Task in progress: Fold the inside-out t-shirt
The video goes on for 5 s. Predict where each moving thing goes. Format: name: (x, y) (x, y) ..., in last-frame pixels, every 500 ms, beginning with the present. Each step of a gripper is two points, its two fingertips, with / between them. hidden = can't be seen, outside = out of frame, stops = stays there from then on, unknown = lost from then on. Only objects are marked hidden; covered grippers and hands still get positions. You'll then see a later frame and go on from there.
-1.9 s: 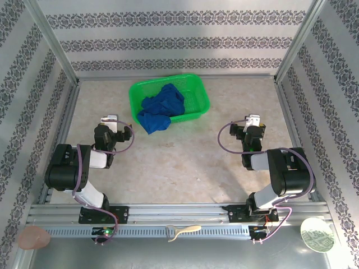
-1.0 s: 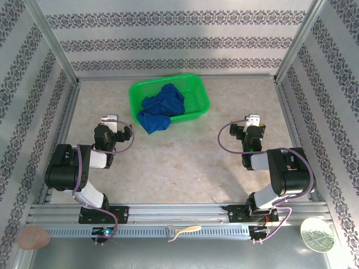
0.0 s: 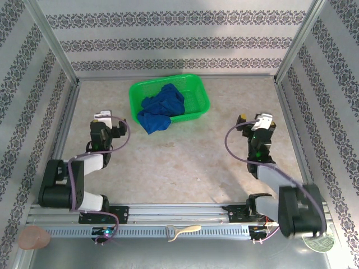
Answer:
green plastic basket: (169, 99) (169, 99) (169, 99) (201, 104) (233, 109) (227, 103) (227, 103) (242, 99) (258, 97) (268, 97) (269, 97)
blue t-shirt: (161, 108) (161, 108) (161, 108) (194, 110) (227, 111) (218, 104) (218, 104) (234, 101) (249, 98) (258, 97) (259, 97)
robot's left gripper: (102, 120)/(121, 119) (94, 93)/(115, 89) (116, 114)/(131, 106) (119, 115)/(133, 106) (126, 119)/(141, 111) (127, 119)/(142, 110) (127, 121)/(142, 112) (128, 126)/(142, 117) stops
robot's right gripper: (245, 115)/(266, 120) (233, 87)/(249, 92) (200, 89)/(214, 91) (211, 96)/(224, 99) (252, 126)/(263, 135) (202, 129)/(215, 131) (172, 105)/(185, 109) (197, 90)/(207, 98) (218, 84)/(227, 92) (223, 80)/(230, 89) (248, 70)/(256, 83)

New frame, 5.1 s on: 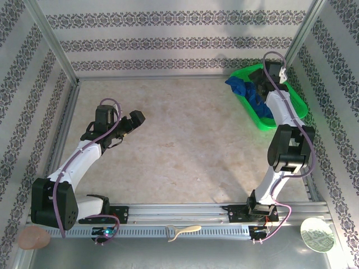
blue t-shirt: (259, 97) (257, 94) (240, 86) (194, 105) (183, 115) (181, 121) (179, 128) (179, 122) (175, 114) (176, 98) (181, 78)
robot's left gripper: (130, 127)/(144, 118) (131, 126)/(144, 117) (131, 124)/(144, 115) (129, 119)/(143, 111) (129, 127)/(142, 118) (141, 132)/(155, 126) (154, 122)/(166, 121) (166, 114)/(166, 114) (166, 46)/(166, 46) (161, 46)/(161, 46) (158, 46)/(158, 46)
robot's right gripper: (255, 77)/(263, 91) (254, 104)/(255, 106) (245, 45)/(245, 45) (202, 49)/(202, 49) (183, 108)/(202, 111) (193, 114)/(209, 115) (208, 114)/(226, 119) (201, 127)/(213, 134) (192, 129)/(203, 135) (198, 119)/(208, 123) (176, 108)/(180, 109)

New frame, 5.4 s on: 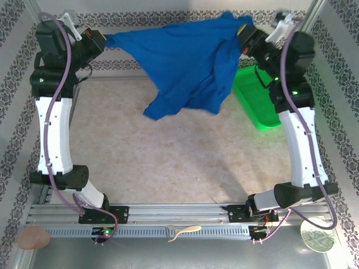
blue t-shirt: (186, 63) (181, 73) (180, 88) (177, 72) (172, 95) (175, 114) (175, 114) (175, 113) (175, 120) (175, 125) (175, 125)
robot's left gripper: (100, 36)/(100, 36) (89, 31)/(89, 31) (102, 37)/(102, 37) (110, 21)/(110, 21) (119, 96)/(119, 95) (115, 136)/(127, 127) (120, 131)/(134, 123) (129, 139)/(132, 137) (131, 148)/(131, 148) (121, 147)/(132, 138) (124, 149)/(138, 141)
robot's right gripper: (241, 28)/(241, 28) (234, 42)/(235, 42) (230, 48)/(231, 48) (219, 35)/(219, 35) (197, 108)/(201, 109) (206, 134)/(216, 137) (176, 123)/(187, 123) (184, 134)/(184, 134) (194, 169)/(198, 168) (214, 154)/(225, 159) (180, 147)/(193, 143)

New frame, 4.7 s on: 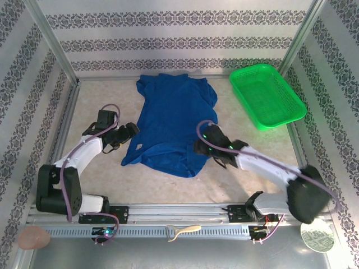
blue t-shirt: (175, 125) (175, 125) (175, 125) (175, 124) (177, 118) (181, 104) (179, 89) (177, 74) (176, 121) (178, 123) (178, 123)
robot's left gripper: (124, 141)/(137, 132) (123, 153)/(137, 145) (123, 162)/(138, 155) (131, 162)/(131, 162) (121, 132)/(121, 132) (115, 72)/(115, 72) (110, 9)/(110, 9) (104, 64)/(104, 64) (116, 152)/(116, 152) (111, 163)/(118, 154) (164, 153)/(177, 159)
robot's right gripper: (198, 146)/(211, 147) (185, 150)/(194, 147) (201, 141)/(202, 141) (217, 149)/(217, 149) (235, 139)/(235, 139) (245, 77)/(245, 77) (240, 9)/(241, 9) (232, 67)/(232, 67) (222, 156)/(222, 156) (226, 164)/(226, 164) (226, 166)/(226, 166)

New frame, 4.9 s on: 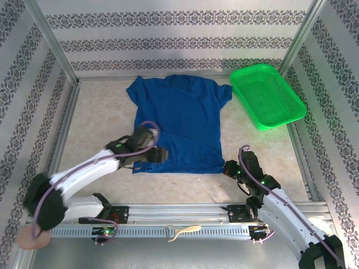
robot's left gripper: (150, 153)/(163, 155) (179, 156)/(189, 165) (183, 161)/(183, 161) (187, 148)/(187, 148) (176, 156)/(184, 162) (169, 159)/(179, 167) (177, 159)/(177, 159) (180, 147)/(180, 147) (179, 147)/(179, 147) (168, 148)/(180, 159) (177, 146)/(190, 158)
robot's right gripper: (225, 165)/(226, 166) (226, 166)/(227, 166) (227, 167)/(227, 167) (222, 160)/(230, 164) (212, 161)/(221, 163) (211, 162)/(221, 164) (208, 163)/(218, 165) (192, 155)/(205, 155) (187, 151)/(195, 149) (193, 138)/(193, 138) (193, 139)/(193, 139)

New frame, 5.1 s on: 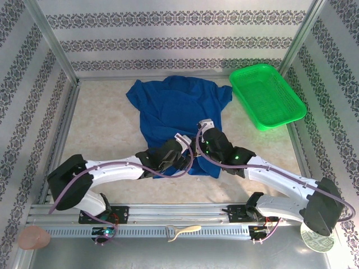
blue t-shirt: (181, 123) (183, 121) (187, 119) (188, 119) (188, 119) (189, 119) (191, 122) (191, 125) (194, 134) (194, 138) (192, 140)
robot's left gripper: (177, 145)/(190, 156) (185, 127)/(185, 127) (184, 130)/(184, 130) (179, 129)/(179, 129) (185, 127)/(185, 128) (180, 128)/(180, 128) (185, 132)/(185, 132) (208, 138)/(209, 138) (250, 153)/(250, 153) stops
robot's right gripper: (193, 139)/(193, 139) (198, 147)/(205, 146) (183, 163)/(184, 163) (188, 147)/(189, 147) (177, 155)/(177, 155) (184, 141)/(184, 141) (185, 130)/(185, 131) (171, 116)/(181, 121) (174, 114)/(185, 122) (167, 120)/(181, 126) (161, 128)/(176, 130)

